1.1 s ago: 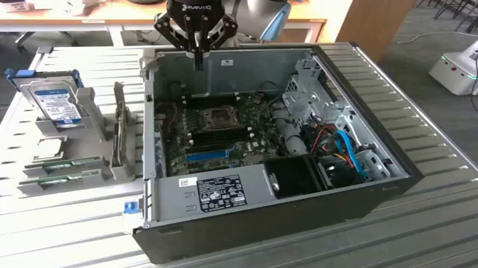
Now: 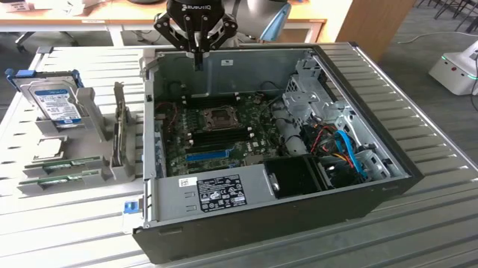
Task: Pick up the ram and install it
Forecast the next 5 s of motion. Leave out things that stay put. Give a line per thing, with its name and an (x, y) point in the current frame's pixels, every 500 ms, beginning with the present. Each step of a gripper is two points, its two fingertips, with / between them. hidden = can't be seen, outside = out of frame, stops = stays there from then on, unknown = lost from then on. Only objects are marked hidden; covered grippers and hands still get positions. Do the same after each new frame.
black Robotiq gripper: (197, 70)/(201, 70) (193, 70)/(197, 70) (189, 70)/(193, 70) (185, 71)/(189, 71) (180, 71)/(184, 71) (173, 72)/(178, 72) (167, 72)/(171, 72) (161, 73)/(165, 73) (153, 73)/(157, 73) (145, 74)/(150, 74) (137, 74)/(142, 74)

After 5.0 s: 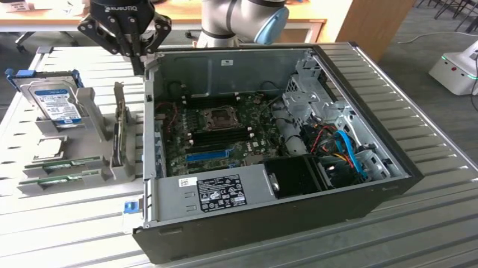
black Robotiq gripper: (137, 74)/(142, 74) (129, 75)/(134, 75) (121, 76)/(127, 76) (114, 76)/(119, 76) (106, 77)/(111, 77) (99, 77)/(104, 77) (91, 78)/(97, 78) (84, 78)/(89, 78) (77, 79)/(83, 79) (70, 79)/(75, 79) (63, 80)/(68, 80)

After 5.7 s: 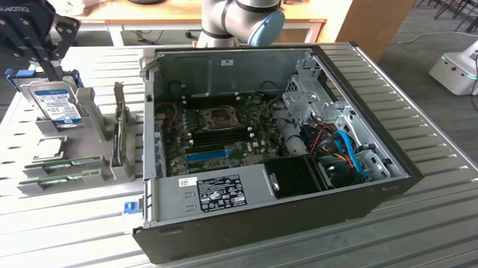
black Robotiq gripper: (52, 80)/(58, 80) (44, 81)/(50, 81) (36, 82)/(42, 82) (28, 83)/(34, 82) (26, 83)/(32, 83) (26, 83)/(32, 83) (25, 83)/(31, 83) (24, 86)/(31, 86) (23, 89)/(29, 89) (22, 91)/(28, 91) (21, 94)/(28, 94)

